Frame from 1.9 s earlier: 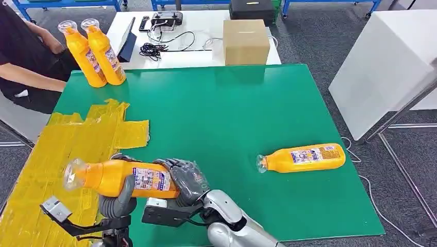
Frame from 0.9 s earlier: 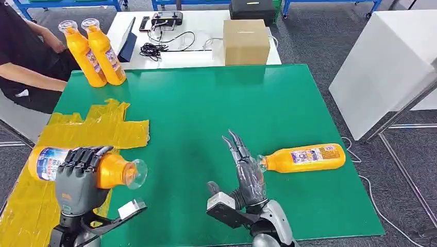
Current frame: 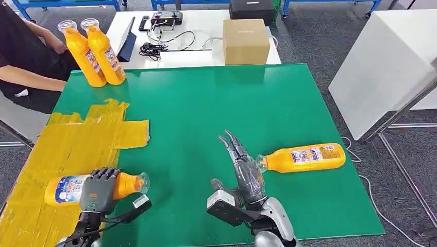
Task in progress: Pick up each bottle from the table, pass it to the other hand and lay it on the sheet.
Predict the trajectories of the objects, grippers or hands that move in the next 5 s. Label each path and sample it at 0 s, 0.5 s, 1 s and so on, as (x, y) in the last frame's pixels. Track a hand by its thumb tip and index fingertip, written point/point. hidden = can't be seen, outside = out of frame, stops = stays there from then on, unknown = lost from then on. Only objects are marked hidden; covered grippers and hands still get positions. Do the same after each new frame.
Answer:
orange juice bottle: (95, 188) (96, 184) (98, 182) (100, 180) (84, 136) (68, 91) (61, 61) stops
left robot hand: (109, 191)/(118, 170) (107, 188)/(116, 164) (81, 191)/(91, 162) (54, 194)/(66, 159) (56, 196)/(72, 156) (58, 197)/(78, 154) (54, 197)/(77, 151) (46, 197)/(71, 149) (40, 194)/(67, 146) (38, 192)/(65, 145) (36, 191)/(64, 143)
right robot hand: (214, 181)/(219, 136) (213, 179)/(218, 136) (235, 193)/(250, 150) (256, 206)/(281, 165) (286, 200)/(310, 160) (316, 195)/(339, 154) (329, 189)/(345, 149) (322, 177)/(335, 143) (322, 171)/(333, 138) (316, 169)/(322, 137) (310, 169)/(311, 138)
human hand on the left: (76, 82)/(83, 88) (72, 65)/(73, 71) (77, 111)/(68, 128) (82, 158)/(63, 184) (76, 128)/(68, 150) (70, 99)/(72, 115) (67, 77)/(75, 90) (70, 84)/(72, 92) stops

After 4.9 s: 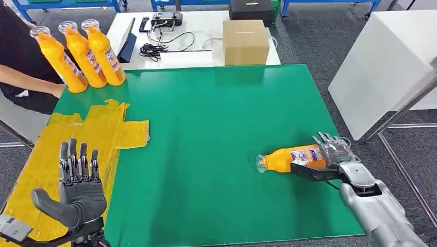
orange juice bottle: (303, 158) (299, 158) (283, 156) (267, 154) (251, 150) (236, 138) (215, 131) (176, 148) (147, 164) (138, 169) (131, 178)
left robot hand: (36, 191)/(64, 143) (36, 190)/(64, 143) (44, 190)/(70, 145) (52, 189)/(76, 147) (69, 189)/(85, 148) (119, 188)/(107, 145) (160, 187)/(125, 141) (157, 186)/(122, 141) (150, 187)/(116, 141) (149, 188)/(117, 142) (146, 188)/(115, 141)
right robot hand: (311, 169)/(313, 137) (305, 169)/(303, 141) (290, 171)/(289, 141) (276, 172)/(274, 141) (261, 171)/(260, 138) (242, 162)/(248, 126) (221, 157)/(230, 119) (194, 170)/(195, 131) (173, 183)/(171, 142) (167, 187)/(164, 146) (164, 193)/(157, 152)

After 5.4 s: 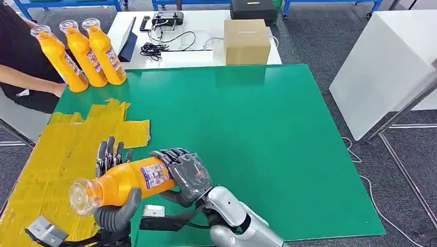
orange juice bottle: (126, 183) (125, 185) (126, 185) (128, 185) (131, 187) (134, 189) (139, 181) (148, 161) (144, 146) (133, 137) (124, 138)
left robot hand: (137, 189)/(103, 142) (124, 188)/(98, 159) (123, 186)/(104, 173) (122, 185)/(104, 173) (123, 187)/(105, 172) (119, 193)/(101, 161) (113, 200)/(97, 149) (118, 201)/(98, 154) (129, 198)/(99, 153) (141, 191)/(98, 149) (135, 188)/(94, 149)
right robot hand: (160, 193)/(151, 153) (159, 194)/(149, 156) (159, 194)/(149, 156) (160, 195)/(151, 157) (163, 197)/(153, 159) (167, 200)/(156, 162) (170, 194)/(160, 156) (175, 180)/(170, 139) (171, 168)/(166, 126) (162, 160)/(155, 119) (155, 160)/(149, 119)

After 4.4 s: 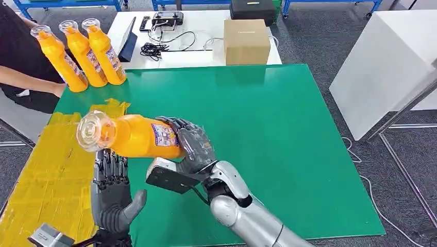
orange juice bottle: (135, 136) (126, 137) (117, 138) (109, 138) (101, 131) (96, 133) (96, 148) (96, 166) (94, 168) (93, 167) (87, 172)
left robot hand: (143, 192)/(99, 149) (136, 189)/(95, 149) (130, 185)/(90, 149) (125, 182)/(87, 148) (127, 178)/(90, 144) (129, 175)/(92, 141) (131, 172)/(93, 139) (133, 171)/(93, 139) (127, 169)/(97, 141) (123, 167)/(100, 142) (116, 172)/(87, 146)
right robot hand: (164, 160)/(156, 119) (157, 160)/(150, 119) (149, 160)/(144, 119) (142, 159)/(138, 118) (135, 153)/(131, 113) (131, 155)/(125, 115) (129, 170)/(123, 129) (127, 181)/(120, 143) (127, 183)/(117, 145) (126, 183)/(115, 145) (137, 197)/(129, 147)

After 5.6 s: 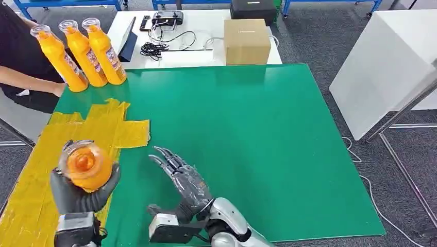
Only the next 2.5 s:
orange juice bottle: (87, 167) (92, 172) (86, 183) (91, 186) (91, 185) (91, 181)
left robot hand: (116, 164)/(90, 142) (110, 178)/(110, 151) (107, 188)/(113, 162) (119, 184)/(118, 154) (120, 181)/(112, 145) (85, 199)/(104, 147)
right robot hand: (150, 207)/(150, 156) (168, 208)/(160, 152) (169, 211)/(159, 153) (169, 212)/(160, 154) (184, 212)/(177, 154) (230, 207)/(231, 146)
human hand on the left: (70, 85)/(72, 93) (70, 85)/(72, 93) (68, 83)/(71, 91) (59, 87)/(61, 92) (63, 131)/(55, 142) (86, 165)/(72, 187)

